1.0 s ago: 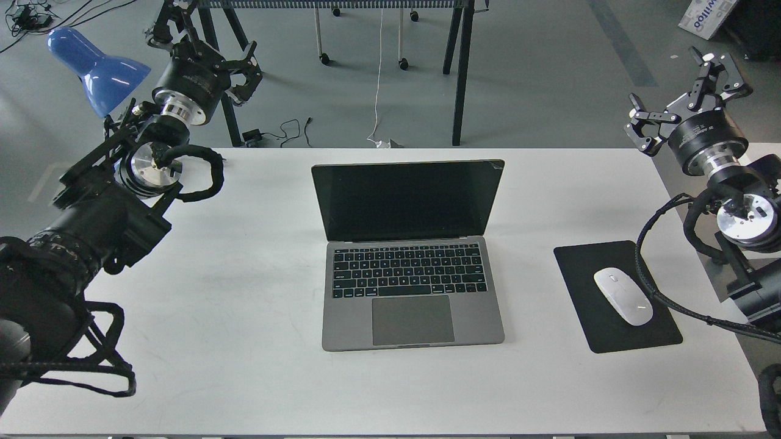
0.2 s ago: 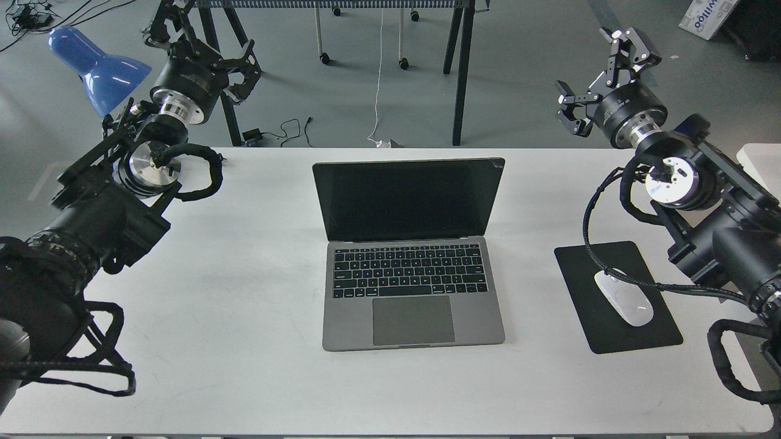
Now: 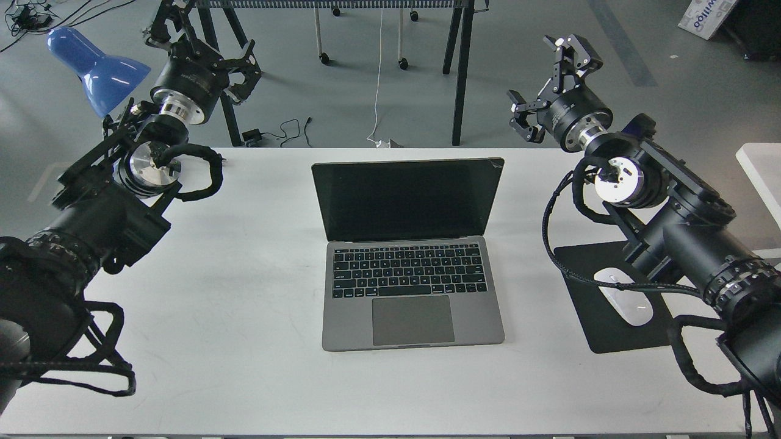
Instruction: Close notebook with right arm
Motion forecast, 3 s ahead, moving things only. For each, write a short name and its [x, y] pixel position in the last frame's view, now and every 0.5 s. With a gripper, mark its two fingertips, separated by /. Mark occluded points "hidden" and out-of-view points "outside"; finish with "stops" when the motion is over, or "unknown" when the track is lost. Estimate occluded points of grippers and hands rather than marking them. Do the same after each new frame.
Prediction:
grey laptop: [410, 254] [410, 255] [411, 273] [412, 293] stops
robot's right gripper: [555, 37]/[520, 87] [501, 61]/[475, 111] [459, 101]/[442, 152] [469, 150]/[458, 199] [460, 200]/[454, 246] [447, 230]/[446, 274] [444, 236]/[445, 279]

